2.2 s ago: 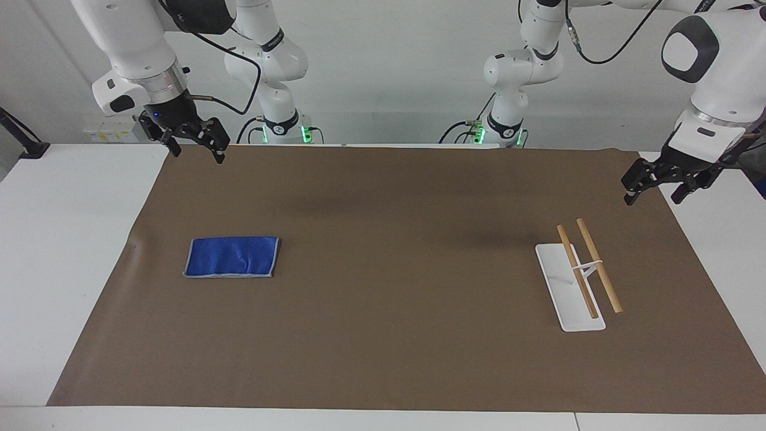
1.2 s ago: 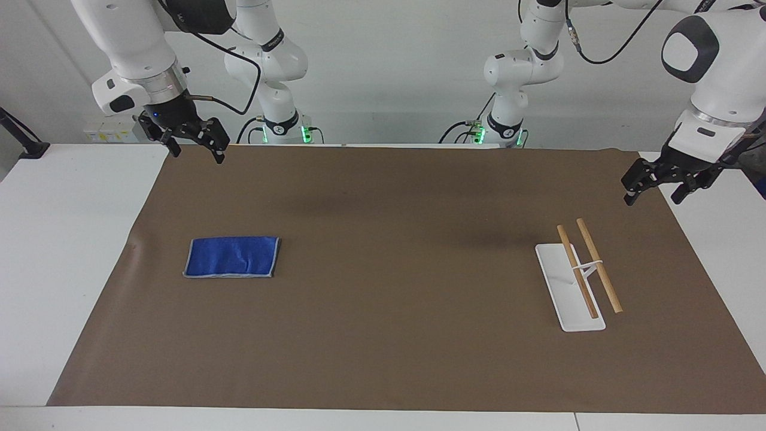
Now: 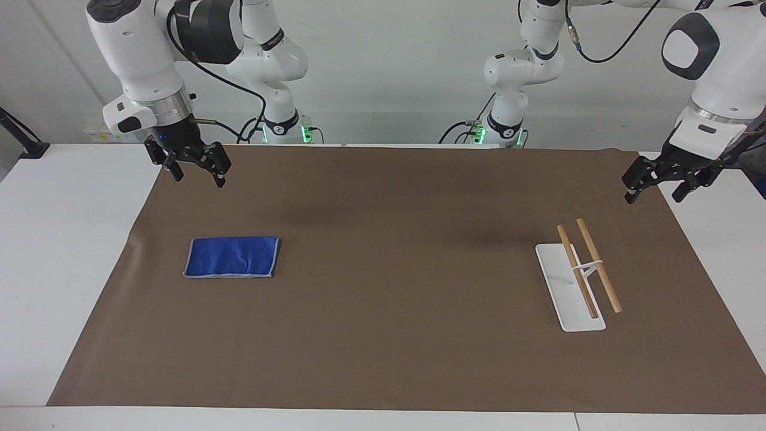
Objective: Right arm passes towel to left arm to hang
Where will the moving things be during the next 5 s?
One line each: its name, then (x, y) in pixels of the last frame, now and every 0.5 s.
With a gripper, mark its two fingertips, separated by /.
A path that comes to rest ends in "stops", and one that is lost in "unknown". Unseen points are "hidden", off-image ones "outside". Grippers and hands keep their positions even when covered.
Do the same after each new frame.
blue towel: (232, 256) (232, 256) (232, 256) (232, 256) (232, 256) (232, 256) (233, 257) (234, 259) (247, 249) (282, 236) (332, 222)
robot's right gripper: (181, 178)/(219, 184) (183, 201)/(219, 207) (185, 225)/(221, 229) (195, 246)/(227, 249) (203, 258)/(234, 260) (210, 260)/(241, 262) (217, 261)/(236, 262) (225, 262)/(228, 262) (234, 251)/(237, 251) (265, 231)/(268, 231) (329, 213)/(331, 213)

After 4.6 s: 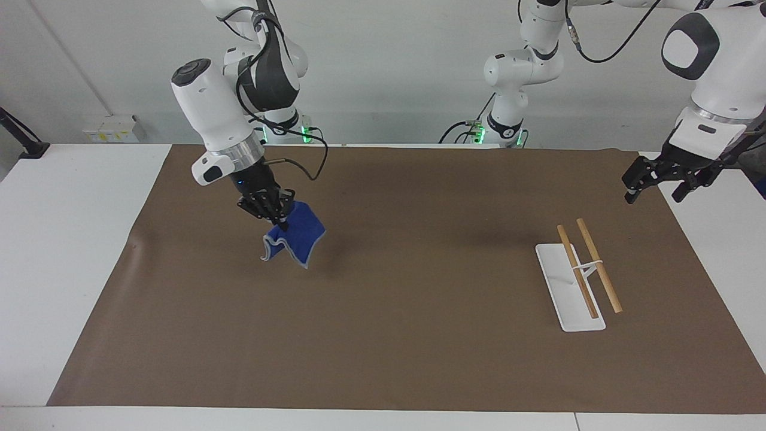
blue towel: (296, 232) (347, 217) (396, 195) (425, 187) (446, 183) stops
robot's left gripper: (631, 200)/(675, 198) (631, 200)/(675, 198) (628, 198)/(671, 197) (625, 191)/(669, 189) (587, 198)/(611, 193) (544, 207)/(550, 194) (499, 214)/(497, 200) (489, 211)/(485, 196) (478, 209)/(476, 194) (482, 208)/(484, 195) (476, 200)/(480, 188)
robot's right gripper: (279, 228)/(282, 228) (345, 207)/(348, 207) (382, 191)/(385, 191) (419, 179)/(421, 179) (427, 177)/(428, 178) stops

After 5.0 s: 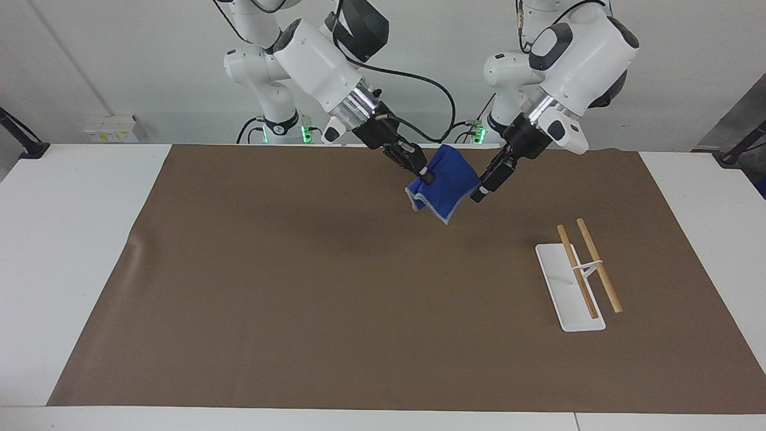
blue towel: (444, 183) (442, 183) (442, 183) (448, 187) (492, 210) (567, 232) (575, 247) (571, 265) (573, 271) (579, 274) (574, 280)
robot's left gripper: (475, 199)/(480, 187) (464, 190)/(469, 180) (471, 189)/(471, 188) (479, 192)/(479, 192) (517, 206)/(517, 206) (594, 224)/(594, 224) (597, 241)/(596, 241) (594, 269)/(593, 268) (602, 275)/(601, 275) (613, 282)/(613, 281) (597, 292)/(596, 292)
robot's right gripper: (428, 180)/(429, 180) (428, 180)/(429, 180) (428, 179)/(430, 180) (422, 177)/(432, 179) (356, 171)/(381, 180) (280, 167)/(314, 175) (228, 171)/(267, 176) (202, 166)/(243, 171) (187, 164)/(227, 170) stops

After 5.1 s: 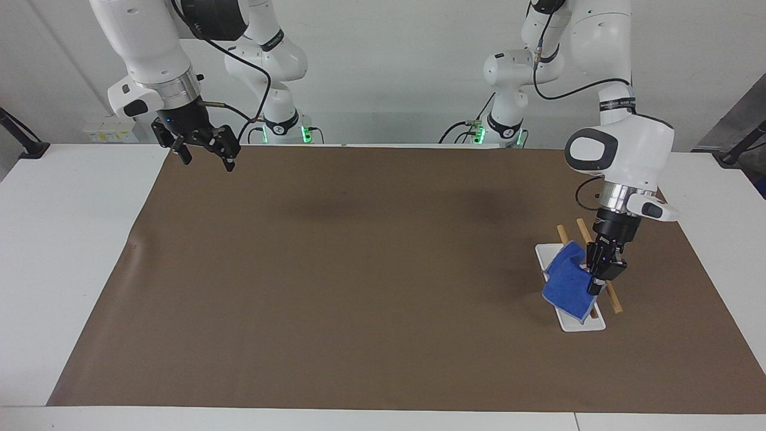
blue towel: (571, 283) (561, 293) (590, 304) (595, 299) (599, 293) (599, 290) (594, 289) stops
robot's left gripper: (590, 293)/(590, 292) (592, 293)/(592, 293) (631, 291)/(630, 290) (635, 284)/(635, 284) (643, 280)/(642, 279) (648, 272)/(648, 271) (621, 260)/(621, 260) (617, 258)/(617, 257) (623, 261)/(622, 254) (647, 253)/(647, 246) (685, 233)/(689, 225)

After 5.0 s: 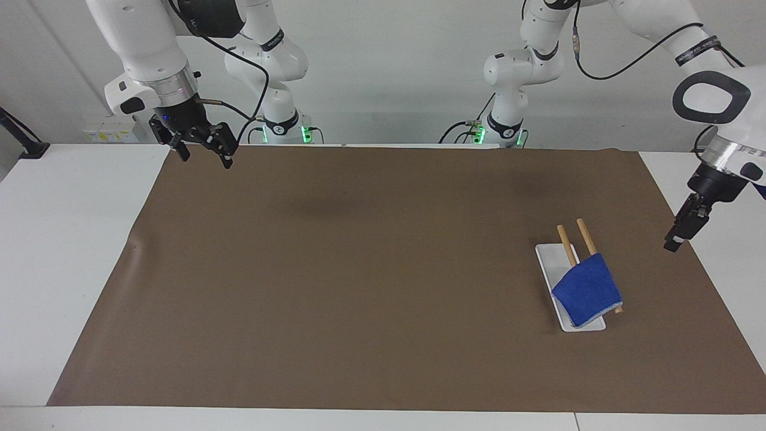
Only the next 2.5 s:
robot's left gripper: (683, 236)/(686, 228) (678, 196)/(687, 188) (631, 178)/(648, 172) (632, 170)/(657, 165) (634, 179)/(675, 172) (645, 183)/(687, 177)

